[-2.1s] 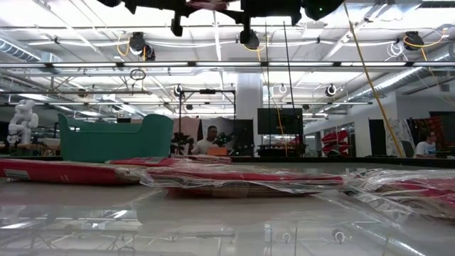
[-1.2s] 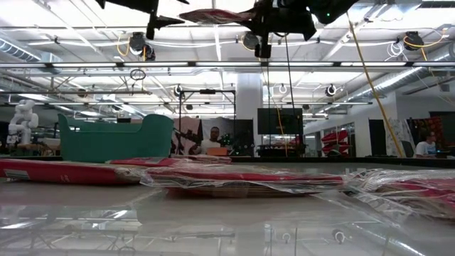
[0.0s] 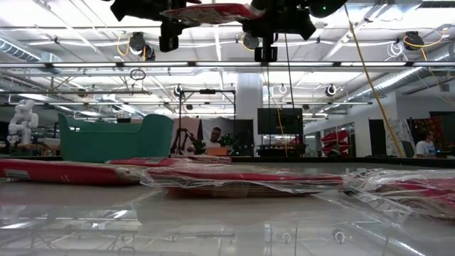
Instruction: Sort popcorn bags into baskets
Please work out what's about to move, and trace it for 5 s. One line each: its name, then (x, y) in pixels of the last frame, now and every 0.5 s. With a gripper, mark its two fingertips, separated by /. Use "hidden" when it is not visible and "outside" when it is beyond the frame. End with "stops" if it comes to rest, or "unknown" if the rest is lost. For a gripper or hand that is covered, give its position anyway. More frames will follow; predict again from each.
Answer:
red popcorn bag: (213, 14) (200, 33) (188, 53) (161, 84) (147, 100) (152, 96) (158, 92) (156, 95) (146, 103) (133, 115) (119, 126)
robot's left gripper: (200, 24)/(201, 3) (202, 32)/(202, 30) (182, 47)/(183, 45) (148, 78)/(149, 76) (140, 93)/(142, 92) (148, 76)/(149, 75) (152, 67)/(153, 66) (149, 84)/(149, 83) (132, 86)/(133, 85) (124, 107)/(125, 106) (118, 122)/(126, 119)
robot's right gripper: (238, 11)/(238, 13) (232, 24)/(232, 29) (238, 41)/(241, 54) (240, 41)/(242, 54) (239, 44)/(241, 56) (239, 44)/(241, 56) (240, 41)/(241, 53) (241, 37)/(242, 49) stops

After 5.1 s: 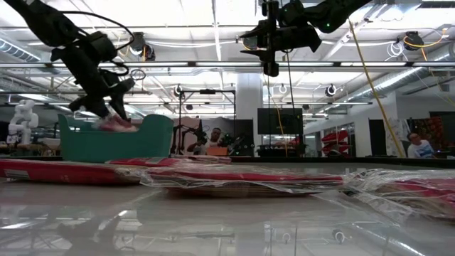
robot's left gripper: (116, 123)/(127, 119) (130, 111)/(141, 107) (137, 128)/(143, 126) (131, 144)/(133, 144) (155, 103)/(158, 102) (171, 92)/(177, 87) (166, 65)/(172, 57) (161, 50)/(168, 40) stops
robot's right gripper: (241, 35)/(242, 48) (238, 31)/(239, 44) (237, 29)/(237, 43) (237, 24)/(238, 38) (239, 49)/(242, 62) (228, 51)/(232, 67) (215, 66)/(219, 80) (208, 119)/(215, 128) (219, 153)/(228, 161) (229, 152)/(238, 158) (237, 142)/(247, 151)

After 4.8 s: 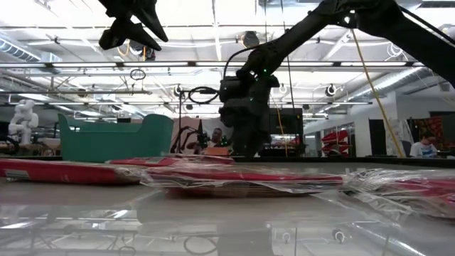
red popcorn bag: (199, 159) (199, 159) (199, 159) (200, 159) (216, 159) (217, 159) (217, 159) (216, 159) (214, 159) stops
robot's right gripper: (239, 152)/(249, 160) (221, 130)/(233, 140) (214, 142)/(227, 152) (227, 155)/(233, 160) (255, 153)/(256, 154) (250, 132)/(257, 139) (243, 137)/(256, 148) (237, 152)/(252, 165) (233, 139)/(247, 153) (232, 151)/(245, 164) (236, 159)/(244, 167)

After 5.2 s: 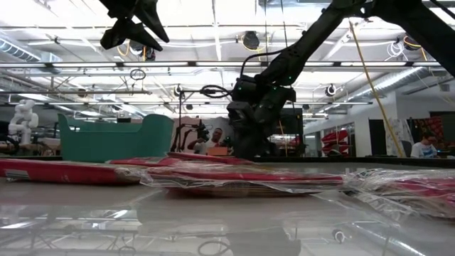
red popcorn bag: (210, 159) (202, 151) (193, 144) (191, 150) (188, 157) (187, 159) (180, 158) (173, 142) (189, 93) (219, 28) (223, 21)
robot's left gripper: (163, 51)/(169, 43) (164, 54)/(169, 47) (169, 75)/(174, 69) (169, 86)/(170, 72) (153, 112)/(151, 103) (134, 147)/(132, 144) (135, 148)/(134, 145) (159, 106)/(159, 101) (184, 52)/(186, 43) (187, 31)/(193, 13) (200, 25)/(202, 6)
robot's right gripper: (237, 161)/(239, 164) (231, 141)/(231, 141) (219, 118)/(219, 118) (209, 113)/(209, 113) (225, 127)/(226, 128) (222, 138)/(236, 156) (200, 146)/(212, 165) (201, 139)/(202, 140) (228, 69)/(228, 69) (252, 14)/(252, 14) (257, 9)/(257, 10)

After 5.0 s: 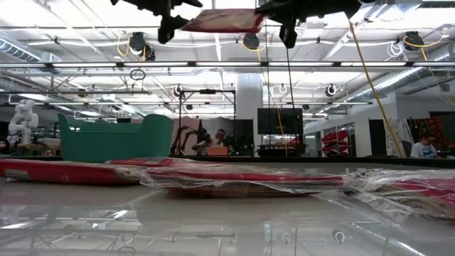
red popcorn bag: (223, 21) (226, 28) (216, 35) (180, 54) (147, 79) (132, 105) (128, 118) hidden hidden hidden hidden
robot's left gripper: (200, 25)/(202, 6) (217, 22)/(218, 16) (211, 21)/(211, 19) (170, 39)/(170, 38) (140, 64)/(142, 63) (131, 92)/(133, 91) (122, 102)/(126, 100) (127, 105)/(133, 102) (127, 124)/(128, 124) (131, 140)/(131, 140) (126, 132)/(127, 132)
robot's right gripper: (257, 9)/(257, 10) (259, 17)/(259, 17) (261, 24)/(261, 29) (265, 33)/(266, 42) (265, 35)/(267, 45) (263, 36)/(266, 46) (258, 33)/(260, 43) stops

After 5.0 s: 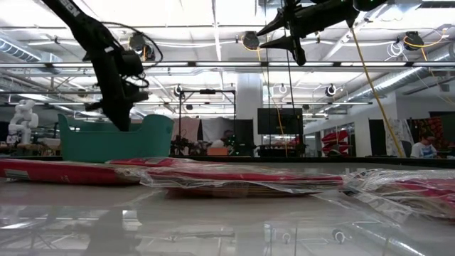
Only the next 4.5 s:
red popcorn bag: (156, 164) (156, 164) (156, 164) (156, 164) (158, 164) (163, 164) (176, 165) (177, 165) (180, 165) (203, 161)
robot's left gripper: (126, 132)/(127, 132) (133, 101)/(134, 100) (119, 90)/(123, 87) (130, 111)/(143, 105) (171, 144)/(175, 143) (186, 168)/(188, 167) (205, 125)/(207, 123) (119, 147)/(130, 144) (123, 166)/(138, 166) (145, 175)/(150, 175)
robot's right gripper: (258, 34)/(260, 44) (258, 38)/(261, 47) (260, 34)/(262, 45) (268, 27)/(269, 40) (268, 24)/(269, 37) (270, 22)/(270, 36) (276, 50)/(279, 62) (277, 73)/(283, 90) (272, 51)/(277, 70) (264, 43)/(269, 62)

